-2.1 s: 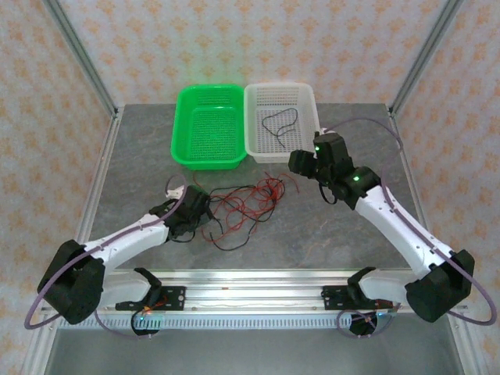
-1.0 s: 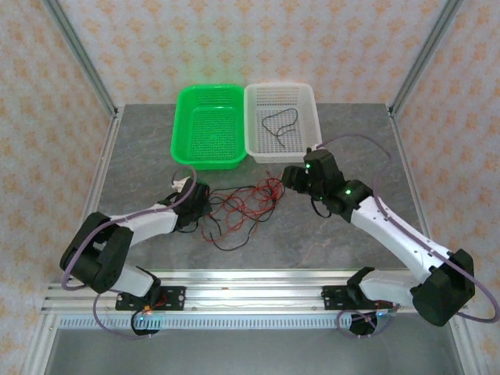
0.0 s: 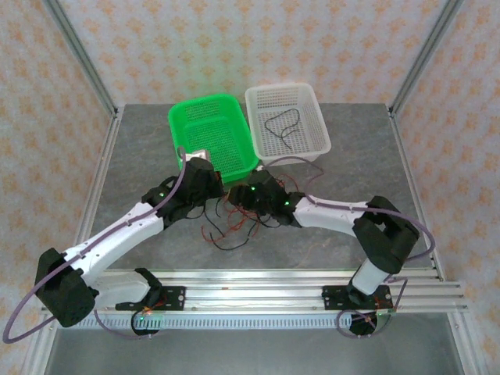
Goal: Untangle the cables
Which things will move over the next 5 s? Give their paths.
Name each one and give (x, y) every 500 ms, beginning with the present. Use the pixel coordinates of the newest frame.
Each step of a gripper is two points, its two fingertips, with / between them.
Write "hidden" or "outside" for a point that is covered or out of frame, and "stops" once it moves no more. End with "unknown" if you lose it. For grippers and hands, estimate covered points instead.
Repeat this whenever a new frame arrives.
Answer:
red cable: (222, 191) (220, 190) (215, 186) (198, 174) (176, 151) (167, 126) (183, 111) (197, 119) (210, 128) (221, 135) (222, 134)
black cable: (249, 223) (249, 223) (251, 220) (257, 220) stops
red cable: (270, 191) (269, 191) (257, 188) stops
robot's left gripper: (217, 179)/(217, 179) (211, 180)/(211, 180) (202, 178)/(202, 178) (188, 155)/(188, 155) (155, 123)/(155, 123) (159, 105)/(159, 105) (171, 91)/(171, 91) (200, 127)/(200, 127) (201, 144)/(224, 142) (185, 124)/(214, 119) (190, 173)/(190, 173)
robot's right gripper: (232, 195)/(244, 199) (220, 188)/(231, 192) (219, 196)/(226, 198) (227, 200)/(233, 202) (231, 198)/(237, 200) (236, 198)/(243, 200) (247, 182)/(255, 185) (263, 181)/(272, 184) (265, 185)/(274, 188) (264, 187)/(273, 189) (255, 189)/(265, 191)

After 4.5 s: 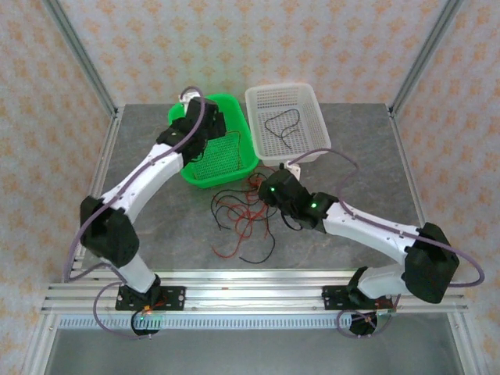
green basket: (212, 140) (212, 136) (212, 132) (211, 129) (208, 129) stops
black cable: (245, 212) (245, 212) (245, 212) (245, 212) (245, 212) (245, 212) (250, 194) (251, 175) (248, 160) (254, 145) (271, 110)
black cable: (260, 219) (260, 219) (260, 219) (260, 219) (260, 219) (260, 219) (253, 218) stops
robot's left gripper: (185, 124)/(214, 119) (190, 172)/(190, 172) (204, 195)/(204, 195) (196, 176)/(196, 176) (195, 170)/(195, 170) (201, 157)/(201, 157) (201, 154)/(202, 154) (213, 163)/(217, 163) (234, 174)/(244, 175) (245, 175)/(258, 179) (226, 181)/(241, 183)
robot's right gripper: (264, 187)/(273, 189) (255, 190)/(265, 191) (258, 188)/(268, 189) (269, 209)/(281, 211) (274, 207)/(283, 210) (277, 208)/(279, 209) (274, 196)/(274, 196) (265, 166)/(265, 166) (260, 154)/(260, 154) (262, 141)/(262, 141) (290, 80)/(290, 80)

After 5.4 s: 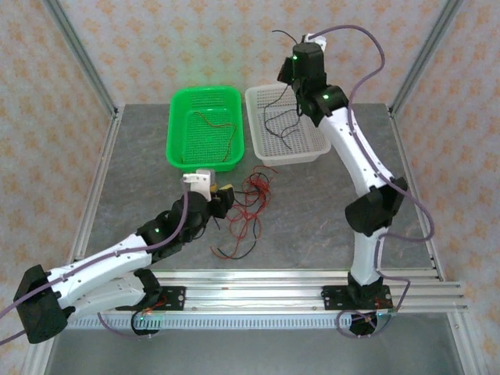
black cable: (280, 87) (280, 112) (280, 136) stops
red cable: (245, 212) (245, 212) (245, 212) (245, 212) (245, 212) (245, 212) (245, 212) (245, 212) (247, 208) (250, 203) (250, 193)
robot's left gripper: (215, 184)/(230, 186) (209, 186)/(223, 187) (205, 186)/(220, 186) (203, 187)/(218, 185) (201, 192)/(219, 189) (202, 201)/(219, 198) (220, 220)/(234, 219) (226, 226)/(237, 225) (234, 222)/(234, 222) (236, 206)/(236, 206) (237, 185)/(237, 185)
robot's right gripper: (295, 62)/(295, 62) (294, 84)/(294, 84) (295, 118)/(295, 118) (287, 132)/(302, 133) (284, 108)/(308, 112) (292, 82)/(320, 87) (302, 130)/(326, 133) (305, 155)/(324, 159) (303, 172)/(316, 177) (296, 183)/(308, 187) (276, 189)/(286, 193)

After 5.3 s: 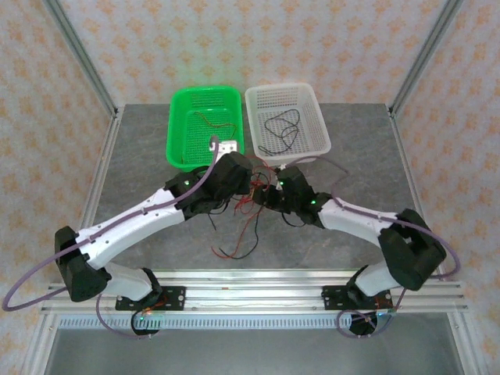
red cable: (249, 186) (245, 178) (245, 167) (239, 147) (232, 127) (230, 120) (234, 126) (239, 138) (239, 138) (234, 136) (220, 130)
black cable: (249, 218) (245, 221) (238, 220) (242, 219) (248, 219) (268, 220) (314, 222) stops
red cable: (244, 219) (241, 220) (237, 220) (240, 219) (245, 219) (264, 218) (307, 216) stops
red cable: (255, 188) (252, 190) (250, 190) (252, 188) (253, 185) (258, 182) (275, 181) stops
robot's left gripper: (238, 172)/(238, 172) (237, 162)/(237, 162) (233, 148)/(233, 148) (218, 119)/(218, 119) (209, 101)/(209, 101) (198, 83)/(198, 83) (210, 101)/(210, 101) (216, 116)/(216, 116) (216, 116)/(216, 116) (212, 115)/(212, 115) (176, 105)/(176, 105)
robot's right gripper: (254, 194)/(264, 198) (243, 204)/(248, 205) (245, 209)/(245, 209) (250, 209)/(250, 209) (254, 208)/(254, 208) (272, 205)/(272, 205) (311, 192)/(311, 192) (285, 175)/(296, 176) (248, 181)/(262, 172) (260, 170)/(260, 170) (278, 177)/(278, 177)

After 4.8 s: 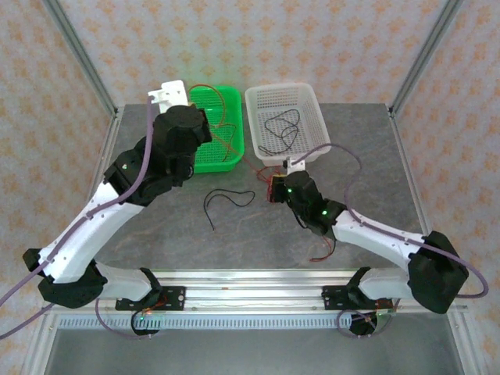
red cable: (223, 130) (214, 130) (174, 115) (199, 107) (191, 104) (196, 118) (201, 133) (206, 140) (212, 143) stops
robot's left gripper: (186, 106)/(186, 106) (173, 105)/(173, 105) (152, 83)/(152, 83) (153, 61)/(153, 61) (170, 43)/(170, 43) (161, 54)/(161, 54) (184, 92)/(184, 92) (207, 127)/(207, 127) (199, 145)/(210, 144) (188, 114)/(210, 109) (172, 114)/(198, 108)
robot's right gripper: (276, 177)/(276, 177) (282, 174)/(283, 175) (291, 195)/(299, 200) (292, 197)/(304, 204) (297, 199)/(312, 208) (298, 207)/(313, 216) (299, 209)/(314, 218) (268, 201)/(285, 206) (251, 205)/(267, 210) (244, 200)/(257, 204) (247, 198)/(255, 200)

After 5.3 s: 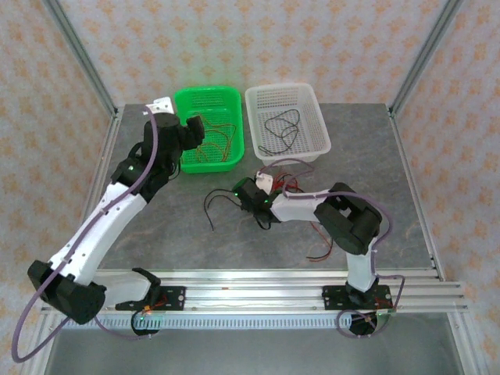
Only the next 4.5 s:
black cable: (226, 202) (227, 205) (229, 208) (230, 211) (262, 161) (282, 126) (283, 111) (280, 115) (278, 127) (279, 130)
robot's left gripper: (167, 125)/(193, 119) (161, 140)/(186, 133) (157, 144)/(182, 137) (157, 145)/(182, 138) (157, 146)/(182, 139) (161, 146)/(186, 140) (162, 146)/(187, 141) (162, 150)/(186, 144) (163, 151)/(188, 146) (175, 156)/(199, 151)
robot's right gripper: (250, 199)/(255, 200) (252, 198)/(252, 198) (243, 185)/(243, 185) (245, 183)/(245, 183) (270, 153)/(270, 153) (314, 106)/(314, 106) (307, 88)/(307, 88) (296, 97)/(296, 97) (287, 112)/(293, 113) (284, 124)/(305, 126)

